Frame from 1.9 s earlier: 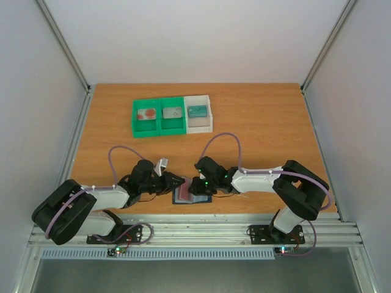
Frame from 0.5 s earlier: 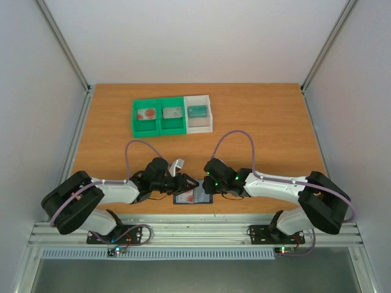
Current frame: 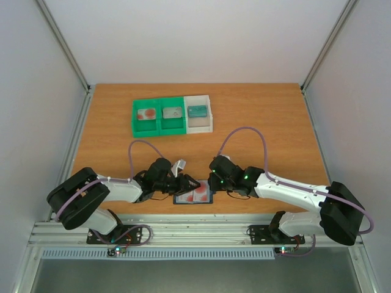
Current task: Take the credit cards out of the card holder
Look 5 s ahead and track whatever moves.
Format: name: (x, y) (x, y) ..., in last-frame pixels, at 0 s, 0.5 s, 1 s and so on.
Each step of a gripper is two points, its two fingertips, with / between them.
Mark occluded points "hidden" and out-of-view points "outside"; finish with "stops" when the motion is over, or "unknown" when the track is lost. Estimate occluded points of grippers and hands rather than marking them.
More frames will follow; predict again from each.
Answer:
white card with red circles: (200, 192) (200, 192) (199, 191) (197, 190) (191, 188) (188, 191) (192, 200) (197, 203) (198, 201) (194, 181) (189, 161)
robot's left gripper: (195, 188)/(200, 186) (192, 188)/(198, 187) (194, 190)/(198, 188) (194, 188)/(194, 188) (187, 186)/(187, 186) (183, 184)/(183, 184) (189, 196)/(189, 196) (195, 198)/(195, 198) (192, 190)/(194, 194) (170, 164)/(182, 169) (176, 167)/(182, 166)
robot's right gripper: (208, 181)/(213, 179) (204, 184)/(206, 183) (205, 187)/(206, 187) (204, 187)/(205, 186) (205, 186)/(207, 185) (200, 171)/(203, 167) (198, 190)/(200, 181) (200, 194)/(201, 186) (199, 193)/(199, 193) (197, 168)/(197, 168) (194, 152)/(194, 152)

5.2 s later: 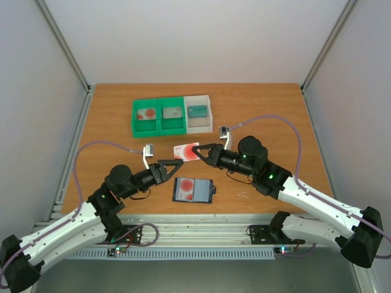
white card with red circles: (186, 152) (186, 152) (185, 153) (177, 151) (167, 144) (152, 133) (144, 121) (146, 115) stops
robot's left gripper: (180, 164)/(183, 162) (179, 162)/(180, 161) (177, 161)/(177, 161) (171, 162)/(171, 162) (163, 149)/(163, 149) (145, 136)/(145, 136) (140, 119)/(140, 119) (143, 117)/(143, 117) (146, 115)/(146, 115) (144, 114)/(147, 113) (140, 114)/(147, 110)
robot's right gripper: (192, 149)/(192, 149) (192, 149)/(192, 149) (192, 151)/(192, 151) (191, 158)/(199, 154) (199, 171)/(211, 161) stops

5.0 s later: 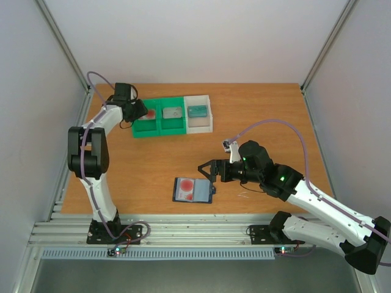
robot's left gripper: (139, 114)/(147, 110) (136, 119)/(152, 110) (157, 149)/(167, 146) (169, 173)/(174, 172) (178, 184)/(179, 184) (186, 193)/(186, 193) (184, 192)/(188, 191) (177, 191)/(184, 190) (174, 193)/(181, 192) (182, 195)/(186, 195) (178, 192)/(183, 191)
robot's right gripper: (198, 173)/(213, 161) (201, 174)/(218, 165) (198, 178)/(214, 171) (197, 180)/(203, 177) (194, 183)/(197, 181) (202, 184)/(204, 183) (204, 183)/(207, 182) (195, 184)/(198, 183) stops

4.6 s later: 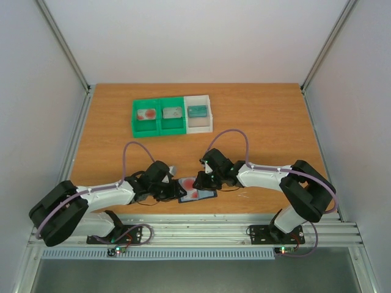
white card with red circles: (190, 189) (190, 189) (191, 188) (192, 187) (196, 186) (197, 186) (196, 186) (201, 183) (205, 180) (200, 176) (196, 174)
robot's left gripper: (182, 195)/(187, 194) (180, 192)/(183, 192) (182, 194)/(182, 194) (183, 193)/(183, 193) (184, 192)/(184, 192) (185, 192)/(185, 192) (185, 192)/(186, 192) (185, 191)/(186, 191) (181, 190)/(190, 188) (187, 180)/(195, 177) (193, 176)/(193, 176)
robot's right gripper: (193, 186)/(195, 185) (194, 185)/(196, 184) (194, 186)/(195, 185) (197, 185)/(197, 185) (202, 182)/(202, 182) (201, 183)/(203, 183) (200, 182)/(200, 182) (206, 179)/(206, 179) (209, 176)/(209, 176) (204, 172)/(204, 172) (201, 172)/(201, 172)

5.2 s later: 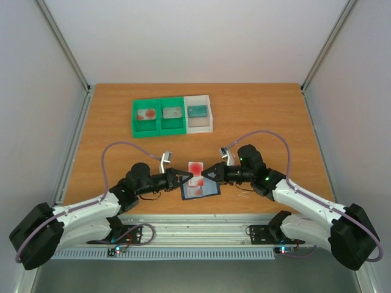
white card with red circles: (195, 174) (195, 184) (195, 192) (196, 193) (196, 191) (195, 174) (190, 159) (188, 154) (187, 155) (181, 151) (164, 139)
robot's left gripper: (193, 175)/(193, 175) (192, 183)/(192, 183) (192, 193)/(192, 193) (193, 194)/(193, 194) (189, 186)/(192, 190) (163, 165)/(171, 170) (172, 166)/(178, 167) (183, 163)/(183, 163) (183, 163)/(183, 163) (177, 160)/(177, 160) (162, 149)/(162, 149)
robot's right gripper: (202, 173)/(203, 173) (207, 167)/(210, 163) (204, 178)/(205, 173) (197, 183)/(198, 180) (197, 181)/(197, 181) (200, 162)/(200, 162) (197, 150)/(197, 150) (196, 147)/(196, 147) (197, 149)/(198, 149) (201, 159)/(216, 152) (208, 167)/(224, 158)

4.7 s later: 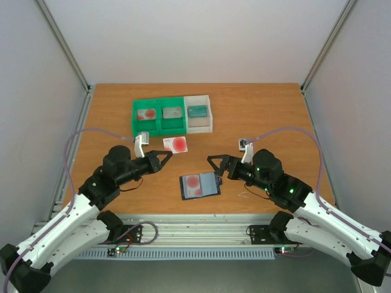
white card with red circles: (175, 145) (154, 134) (149, 122) (147, 114) (148, 111) (149, 112) (149, 116) (150, 122) stops
robot's left gripper: (172, 153)/(172, 153) (153, 141)/(153, 141) (143, 127)/(143, 127) (145, 111)/(145, 111) (148, 112)/(148, 112) (149, 109)/(149, 109) (149, 110)/(150, 109) (147, 112)/(149, 111) (143, 117)/(149, 115) (142, 121)/(150, 120) (142, 120)/(150, 118)
robot's right gripper: (206, 163)/(222, 155) (206, 170)/(222, 160) (202, 174)/(216, 162) (202, 173)/(216, 161) (202, 171)/(217, 159) (200, 168)/(216, 157) stops

